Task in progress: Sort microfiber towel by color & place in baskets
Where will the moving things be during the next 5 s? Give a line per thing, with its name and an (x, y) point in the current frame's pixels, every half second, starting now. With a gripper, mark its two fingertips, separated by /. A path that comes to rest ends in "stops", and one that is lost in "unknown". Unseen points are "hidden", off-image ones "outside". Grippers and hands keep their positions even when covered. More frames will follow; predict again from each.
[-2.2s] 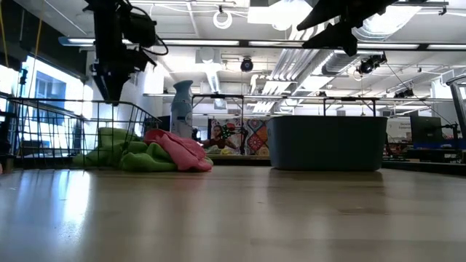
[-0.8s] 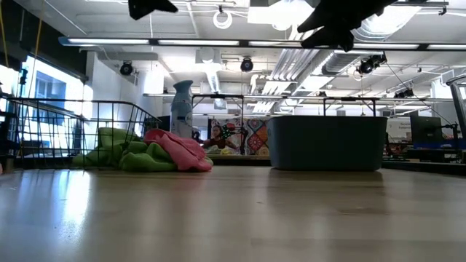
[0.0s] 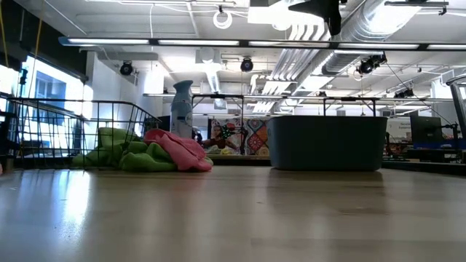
pink microfiber towel: (1, 168) (1, 168) (1, 168) (1, 167) (1, 163) (22, 108) (89, 79) (174, 103) (215, 131) (228, 163) (231, 167)
robot's left gripper: outside (81, 26)/outside outside outside outside outside outside outside (241, 43)/(241, 43) (247, 154)/(247, 153) (247, 113)/(249, 102)
robot's right gripper: outside/(288, 8) outside/(290, 15) (292, 2)/(293, 22) (291, 6)/(293, 25) (290, 10)/(293, 27) (290, 10)/(293, 28) (290, 12)/(293, 29) outside/(289, 14) stops

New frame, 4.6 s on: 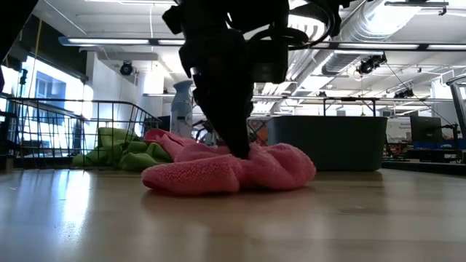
pink microfiber towel: (230, 169) (231, 167) (233, 165) (227, 165) (217, 148) (199, 83) (180, 5) (187, 2) (195, 1) (206, 2) (213, 2)
robot's left gripper: (249, 153)/(249, 152) (242, 105)/(242, 92) (239, 125)/(243, 117) (218, 174)/(226, 177) (214, 169)/(214, 169) (201, 46)/(201, 46) outside outside outside outside outside
robot's right gripper: outside/(288, 12) outside/(288, 12) outside/(289, 14) outside/(290, 17) outside/(290, 17) outside/(290, 10) outside outside outside outside outside

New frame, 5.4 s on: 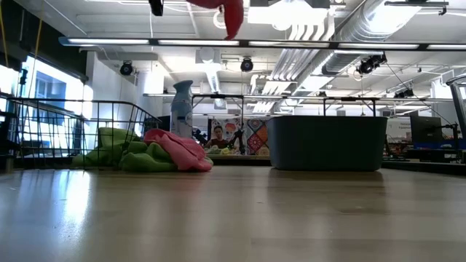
pink microfiber towel: (223, 2) (241, 1) (244, 1) (247, 1) hidden hidden hidden hidden hidden hidden hidden
robot's left gripper: outside outside outside outside outside (157, 14)/outside (165, 28)/(168, 13) (168, 34)/(171, 20) stops

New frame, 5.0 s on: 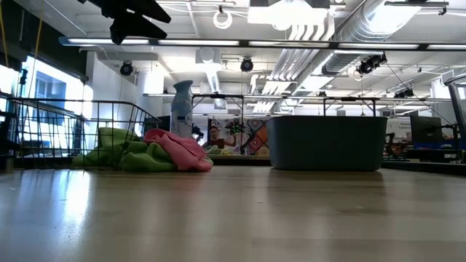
robot's left gripper: (168, 34)/(171, 20) (168, 34)/(171, 20) (168, 34)/(171, 20) (168, 34)/(171, 20) (168, 34)/(171, 19) (176, 18)/outside outside outside (208, 39)/(216, 30) (195, 87)/(201, 83) (185, 128)/(188, 129)
robot's right gripper: outside outside outside outside outside/(404, 15) outside outside outside outside outside outside

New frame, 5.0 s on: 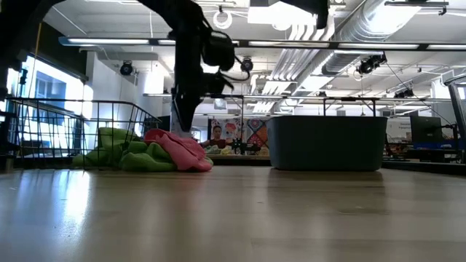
pink towel with white tag: (180, 150) (180, 151) (180, 147) (183, 117) (201, 62) (221, 47) (226, 87) (232, 127) (222, 122) (221, 127) (240, 156)
robot's left gripper: (185, 128)/(188, 129) (181, 143)/(183, 145) (180, 144)/(180, 144) (185, 88)/(185, 88) outside outside outside (211, 55)/(211, 55) (211, 41)/(211, 41) (222, 54)/(222, 54) (250, 127)/(250, 127)

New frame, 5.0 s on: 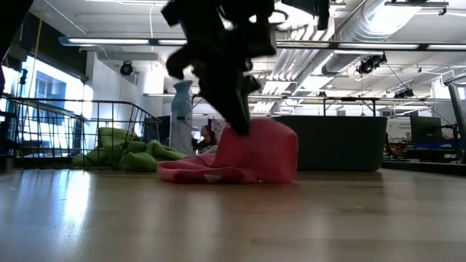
pink towel with white tag: (240, 156) (235, 163) (237, 161) (237, 159) (237, 160) (236, 162) (237, 163) (224, 157) (232, 67) (207, 1) (216, 0)
robot's left gripper: (250, 127)/(250, 127) (244, 156)/(244, 156) (233, 134)/(230, 127) (221, 121)/(220, 112) (220, 143)/(220, 136) (219, 170)/(220, 171) (216, 180)/(218, 182) (215, 152)/(215, 151) (214, 41)/(214, 41) outside outside
robot's right gripper: outside/(281, 0) outside/(281, 4) outside/(281, 5) outside/(282, 6) outside/(282, 7) outside/(282, 8) outside/(282, 8) outside/(282, 8) outside outside outside

